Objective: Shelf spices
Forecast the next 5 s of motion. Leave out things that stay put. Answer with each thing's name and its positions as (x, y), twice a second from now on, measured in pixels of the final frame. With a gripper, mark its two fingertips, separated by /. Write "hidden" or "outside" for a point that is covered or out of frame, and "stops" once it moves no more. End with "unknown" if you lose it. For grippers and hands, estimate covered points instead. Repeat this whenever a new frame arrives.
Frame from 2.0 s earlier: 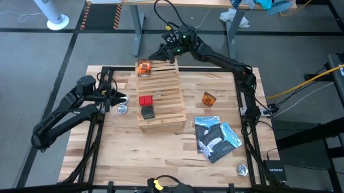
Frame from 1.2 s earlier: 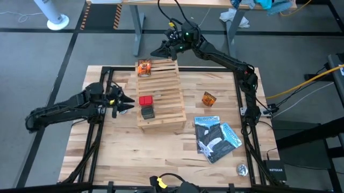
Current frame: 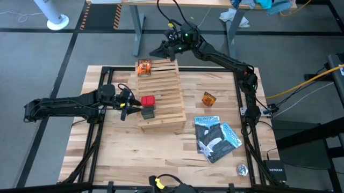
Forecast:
robot's left gripper: (143, 105)/(143, 110) (144, 103)/(143, 108) (143, 100)/(144, 105) (143, 97)/(144, 102) (144, 100)/(144, 106) (142, 101)/(142, 111) (141, 107)/(140, 117) (145, 111)/(143, 121) (149, 111)/(148, 121) (149, 108)/(148, 119) (150, 110)/(150, 119)

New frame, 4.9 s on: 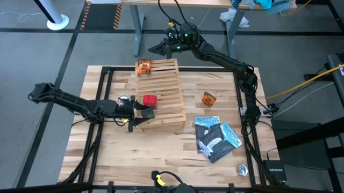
dark green spice tin: (148, 114) (147, 113) (141, 110) (126, 110) (125, 118) (128, 123) (129, 122) (130, 121) (129, 121) (127, 122) (125, 122)
robot's left gripper: (150, 109)/(150, 119) (150, 112)/(150, 116) (144, 109)/(144, 113) (127, 109)/(127, 112) (126, 118)/(126, 121) (131, 124)/(131, 126) (132, 121)/(132, 124) (132, 120)/(132, 123) (132, 120)/(132, 123) (131, 122)/(130, 125) (126, 121)/(126, 124)
robot's right gripper: (149, 50)/(149, 49) (149, 50)/(149, 49) (149, 50)/(149, 49) (149, 50)/(149, 49) (149, 50)/(149, 49) (157, 64)/(157, 63) (163, 81)/(162, 80) (172, 85)/(171, 84) (181, 88)/(181, 87) (182, 95)/(182, 94) (184, 99)/(184, 98)

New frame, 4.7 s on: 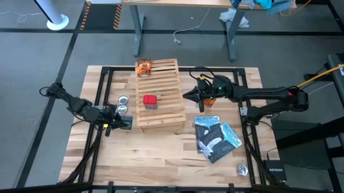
dark green spice tin: (126, 123) (125, 121) (125, 118) (127, 120) (128, 121) (129, 122) (130, 125) (131, 129) (131, 135) (133, 143) (142, 145)
robot's left gripper: (129, 122)/(128, 125) (126, 121)/(125, 124) (127, 118)/(127, 121) (132, 119)/(132, 122) (132, 121)/(131, 124) (132, 121)/(131, 124) (132, 125)/(132, 128) (134, 129)/(134, 132) (133, 136)/(132, 139) (134, 143)/(133, 146) (145, 144)/(145, 147)

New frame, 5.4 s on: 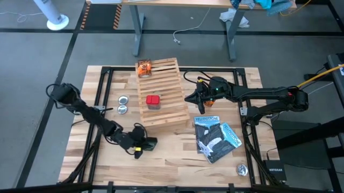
dark green spice tin: (150, 144) (150, 142) (148, 137) (145, 137) (142, 138) (146, 144) (150, 149) (153, 146) (157, 140) (161, 138) (163, 137)
robot's left gripper: (152, 144)/(152, 147) (151, 143)/(152, 145) (149, 137)/(150, 139) (146, 133)/(148, 135) (142, 135)/(144, 137) (147, 147)/(148, 150) (151, 150)/(152, 153) (153, 148)/(154, 151) (160, 140)/(161, 143) (163, 138)/(164, 140) (164, 137)/(165, 140)

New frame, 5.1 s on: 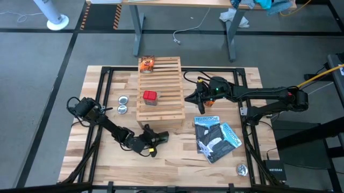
robot's left gripper: (164, 137)/(166, 140) (165, 137)/(166, 141) (165, 137)/(167, 141) (166, 136)/(168, 142) (167, 135)/(170, 141) (168, 133)/(170, 140) (166, 133)/(167, 141) (151, 118)/(155, 125) (137, 98)/(142, 104) (138, 96)/(141, 103) (140, 95)/(143, 101)

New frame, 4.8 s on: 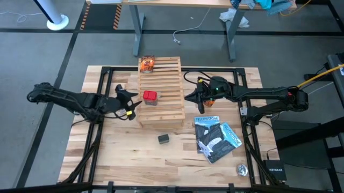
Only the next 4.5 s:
red-lidded spice container: (150, 98) (150, 98) (152, 98) (156, 98) (156, 99) (156, 99) (156, 98) (157, 97) (157, 96) (157, 94)
robot's left gripper: (139, 94)/(142, 101) (142, 95)/(144, 102) (147, 95)/(148, 102) (152, 96)/(153, 103) (152, 94)/(153, 102) (152, 95)/(153, 103) (152, 95)/(153, 103) (153, 96)/(153, 103) (152, 97)/(153, 104) (150, 90)/(152, 97)
robot's right gripper: (185, 99)/(185, 98) (183, 99)/(183, 98) (183, 99)/(183, 98) (183, 99)/(183, 98) (175, 106)/(175, 105) (166, 109)/(165, 108) (162, 105)/(161, 104) (162, 107)/(162, 106) (162, 102)/(162, 101) (163, 102)/(163, 101)

